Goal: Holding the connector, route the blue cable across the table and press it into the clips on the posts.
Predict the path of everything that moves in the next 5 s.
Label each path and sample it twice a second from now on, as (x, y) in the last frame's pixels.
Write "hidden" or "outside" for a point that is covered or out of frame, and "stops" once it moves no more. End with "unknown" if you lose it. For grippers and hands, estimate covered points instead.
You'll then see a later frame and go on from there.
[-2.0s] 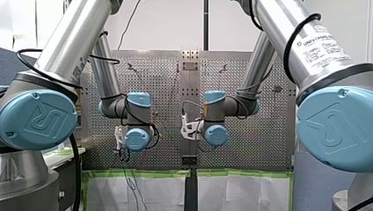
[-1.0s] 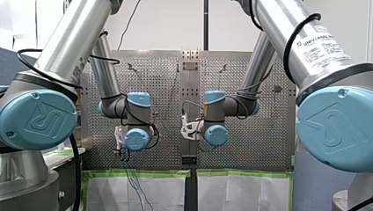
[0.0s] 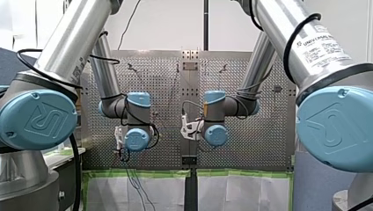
robot's right gripper: (199, 126) (199, 126) (199, 126) (199, 126) (199, 126) (199, 126) (197, 128) (196, 142) (196, 142) (196, 142) (193, 125)

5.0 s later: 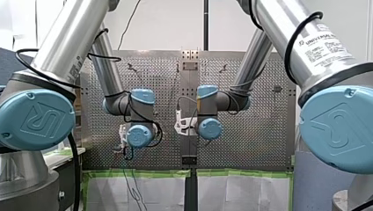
thin blue cable with connector: (138, 164) (136, 158) (134, 152) (130, 147) (126, 143) (124, 141) (121, 140) (119, 138) (119, 135) (118, 134) (118, 131)
robot's left gripper: (157, 127) (154, 111) (143, 101) (138, 85) (131, 84) (127, 78) (121, 76) (122, 69) (119, 65) (118, 66) (118, 68)
robot's right gripper: (193, 125) (185, 105) (180, 92) (174, 90) (168, 85) (162, 86) (159, 75) (154, 74) (152, 75) (150, 64) (150, 53)

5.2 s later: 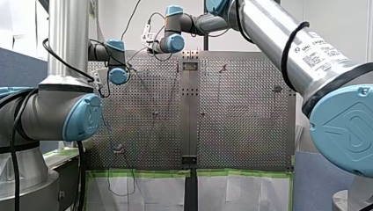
robot's left gripper: (118, 69) (117, 68) (116, 68) (118, 67) (119, 66) (120, 69) (118, 71) (115, 75) (115, 75) (121, 79) (128, 71)
robot's right gripper: (150, 49) (151, 63) (150, 61) (149, 63) (150, 69) (155, 70) (157, 70) (157, 69) (158, 65) (160, 66) (162, 66)

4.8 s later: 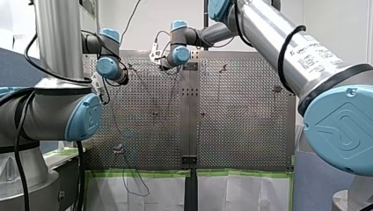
robot's left gripper: (125, 77) (132, 58) (137, 61) (142, 62) (143, 69) (141, 68) (138, 72) (138, 83) (137, 99) (140, 104) (142, 111)
robot's right gripper: (161, 66) (162, 66) (163, 66) (163, 67) (163, 67) (163, 67) (162, 69) (163, 82) (165, 95) (166, 105) (170, 115)

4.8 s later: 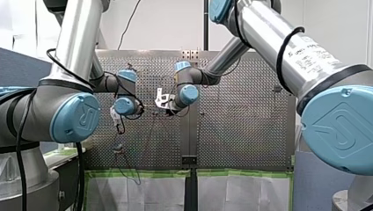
thin blue cable with connector: (125, 133) (126, 128) (127, 128) (128, 127) (129, 126) (130, 126) (130, 125) (130, 125) (130, 125) (131, 124) (133, 122)
robot's left gripper: (142, 107) (142, 115) (144, 115) (145, 113) (144, 110) (144, 113) (141, 118) (142, 111) (146, 117) (157, 112) (168, 112)
robot's right gripper: (168, 112) (173, 116) (173, 114) (177, 112) (181, 111) (184, 111) (186, 113) stops

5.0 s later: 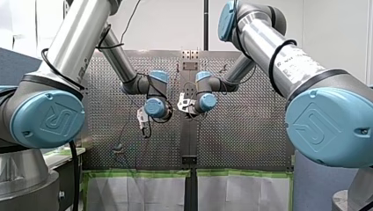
thin blue cable with connector: (133, 122) (133, 121) (133, 121) (133, 121) (133, 121) (133, 121) (133, 119) (135, 116) (136, 113) (137, 111) (138, 110)
robot's left gripper: (168, 112) (171, 112) (169, 111) (169, 114) (168, 112) (166, 113) (165, 110) (163, 106) (166, 91) (166, 67) (165, 65)
robot's right gripper: (188, 114) (188, 114) (188, 114) (188, 114) (188, 114) (187, 114) (188, 110) (189, 99) (191, 81) (195, 67) (198, 51)

